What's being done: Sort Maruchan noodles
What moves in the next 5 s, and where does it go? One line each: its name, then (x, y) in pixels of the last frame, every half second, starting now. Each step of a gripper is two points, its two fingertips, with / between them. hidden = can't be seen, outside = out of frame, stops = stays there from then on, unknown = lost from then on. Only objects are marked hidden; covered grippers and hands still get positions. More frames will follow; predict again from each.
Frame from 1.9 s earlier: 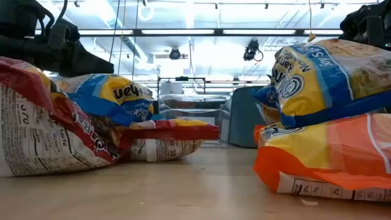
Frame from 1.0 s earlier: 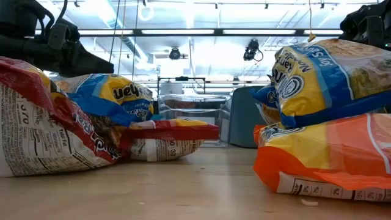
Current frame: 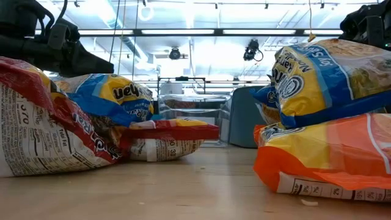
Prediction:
blue soy sauce ramen packet: (101, 104) (101, 104) (101, 104) (101, 104) (101, 104) (101, 104) (102, 105) (107, 105) (159, 61) (187, 86) (187, 116)
robot's left gripper: (114, 73)/(114, 68) (114, 73)/(114, 68) (114, 72)/(114, 68) (110, 65)/(107, 56) (87, 55)/(76, 43) (116, 81)/(100, 66) (116, 99)/(98, 95) (110, 96)/(109, 96) (161, 34)/(161, 34) (186, 68)/(186, 68) (195, 72)/(194, 68)

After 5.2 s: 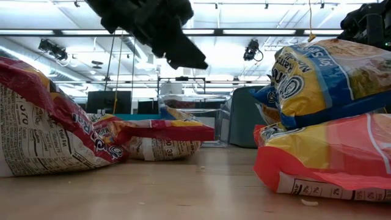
blue soy sauce ramen packet: (337, 82) (337, 82) (341, 81) (292, 50) (249, 50) (214, 95) (193, 122) stops
blue soy sauce ramen packet: (318, 100) (318, 100) (318, 100) (318, 100) (318, 100) (318, 100) (318, 100) (318, 100) (308, 98) (283, 90) (255, 78)
robot's left gripper: (209, 67)/(206, 59) (264, 67)/(264, 63) (281, 71)/(280, 67) (276, 24)/(276, 24) (214, 21)/(214, 21) (191, 82)/(191, 82) (219, 74)/(220, 70) (250, 99)/(252, 94) (255, 105)/(259, 101) (258, 107)/(258, 106) (244, 39)/(245, 39)

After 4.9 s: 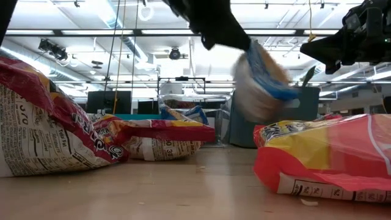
blue soy sauce ramen packet: (264, 84) (219, 54) (204, 112) (202, 115) (202, 115) (202, 115) (202, 115) hidden (202, 115) stops
dark red ramen packet: (163, 139) (163, 139) (163, 139) (163, 139) (163, 139) (163, 139) (163, 139) (171, 119) (247, 34) (246, 63) hidden
robot's left gripper: (250, 48)/(250, 48) (215, 32)/(215, 32) (187, 93)/(187, 93) (188, 96)/(188, 96) (167, 87)/(161, 80) (156, 87)/(146, 80) (150, 128)/(144, 132) (174, 101)/(173, 101) (241, 9)/(241, 9) (249, 58)/(249, 58) (253, 95)/(253, 95)

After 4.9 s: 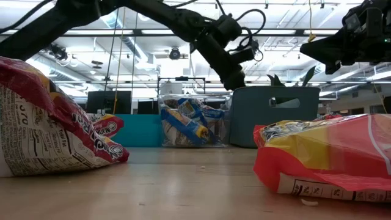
dark red ramen packet: (92, 131) (92, 131) (92, 131) (92, 131) (92, 129) (92, 119) (141, 76) (226, 34) (258, 81) (266, 104) (268, 110)
robot's left gripper: (250, 95)/(250, 95) (250, 78)/(251, 78) (196, 64)/(193, 51) (121, 96)/(115, 93) (117, 126)/(115, 126) (104, 130)/(104, 130) (144, 40)/(144, 39) (234, 6)/(234, 6) (261, 64)/(261, 64) (267, 78)/(271, 74) (252, 66)/(248, 50)

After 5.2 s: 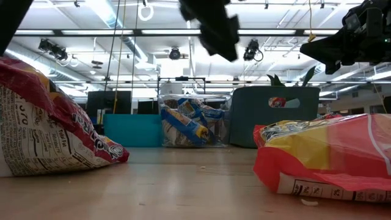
dark red ramen packet: (49, 121) (49, 121) (49, 121) (50, 121) (63, 114) (129, 67) (200, 41) (243, 62) (255, 93) hidden hidden
robot's left gripper: (233, 61)/(226, 41) (81, 61)/(52, 38) outside outside outside (96, 49)/(96, 49) (187, 24)/(187, 24) (238, 48)/(238, 48) (247, 100)/(247, 100) (233, 90)/(238, 90) (234, 53)/(236, 49)

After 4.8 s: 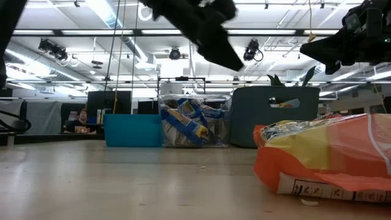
dark red ramen packet: (339, 133) (339, 133) (339, 133) (339, 133) (339, 133) (339, 133) (340, 120) (341, 106) (310, 75) (277, 61) (267, 81)
robot's left gripper: (240, 69)/(243, 67) (212, 53)/(212, 47) (180, 50)/(179, 44) (174, 51)/(173, 45) (174, 53)/(172, 46) (173, 55)/(172, 49) (173, 57)/(171, 51) (173, 57)/(172, 50) (173, 57)/(172, 50) (173, 57)/(172, 49) (170, 67)/(169, 60)
robot's right gripper: (301, 48)/(300, 50) (302, 37)/(300, 41) (298, 29)/(296, 34) (327, 72)/(325, 75) (389, 116)/(380, 121) outside outside (350, 97)/(350, 97) (299, 40)/(299, 40) (262, 38)/(262, 38) (246, 62)/(246, 62)

